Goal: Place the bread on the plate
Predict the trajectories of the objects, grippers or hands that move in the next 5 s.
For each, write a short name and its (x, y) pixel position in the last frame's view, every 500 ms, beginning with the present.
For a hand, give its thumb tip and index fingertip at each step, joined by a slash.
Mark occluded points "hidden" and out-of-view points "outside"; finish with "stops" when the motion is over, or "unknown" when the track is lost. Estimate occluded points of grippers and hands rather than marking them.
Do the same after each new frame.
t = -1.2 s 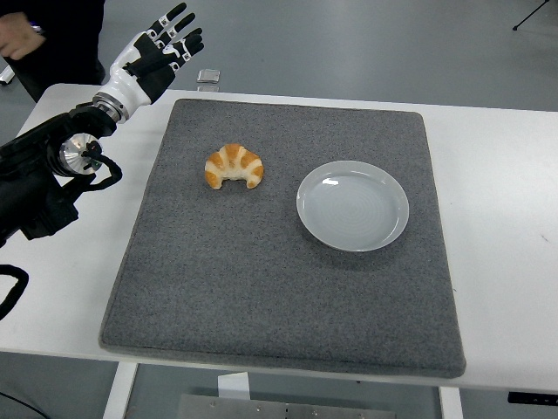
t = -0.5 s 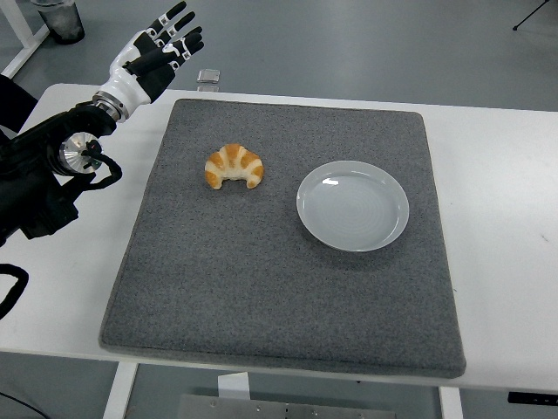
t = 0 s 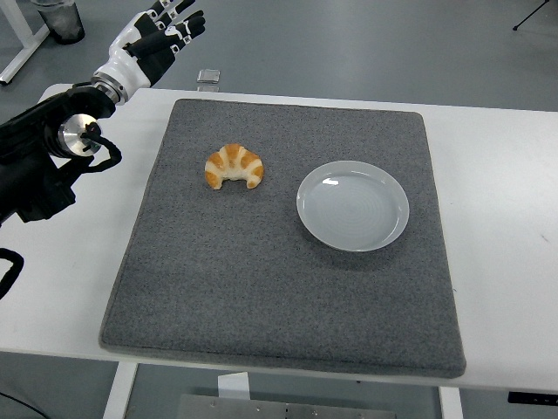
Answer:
croissant bread: (234, 166) (234, 166) (234, 166) (234, 166) (234, 166) (234, 166) (234, 166) (235, 162) (240, 148) (198, 112) (171, 92)
black and white robot hand: (204, 20)/(204, 29) (224, 5)/(217, 0) (235, 65)/(242, 29) (237, 130)/(259, 70) (233, 164)/(261, 104) (230, 183)/(252, 125) (243, 187)/(260, 134) (249, 184)/(266, 143) (253, 159)/(265, 136) (213, 122)/(224, 98) (187, 102)/(197, 77)

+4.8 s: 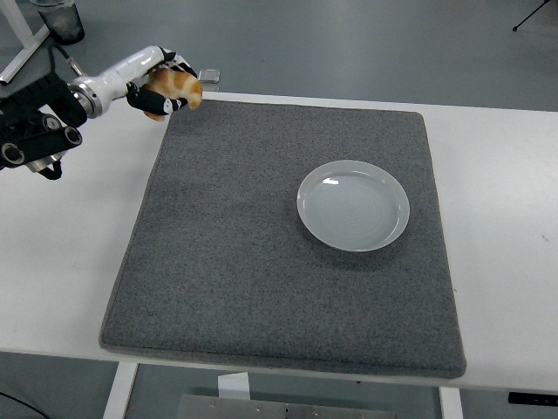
croissant bread: (171, 92) hidden (352, 23) (359, 155) (354, 191) (342, 193) stops
black and white robot hand: (187, 102)/(197, 77) outside (368, 41)/(393, 12) (369, 170)/(392, 150) (365, 207)/(386, 187) (353, 207)/(372, 187) (354, 206)/(374, 183) (353, 212)/(382, 165) (354, 130)/(365, 68) (305, 46)/(300, 16) (224, 7)/(228, 9)

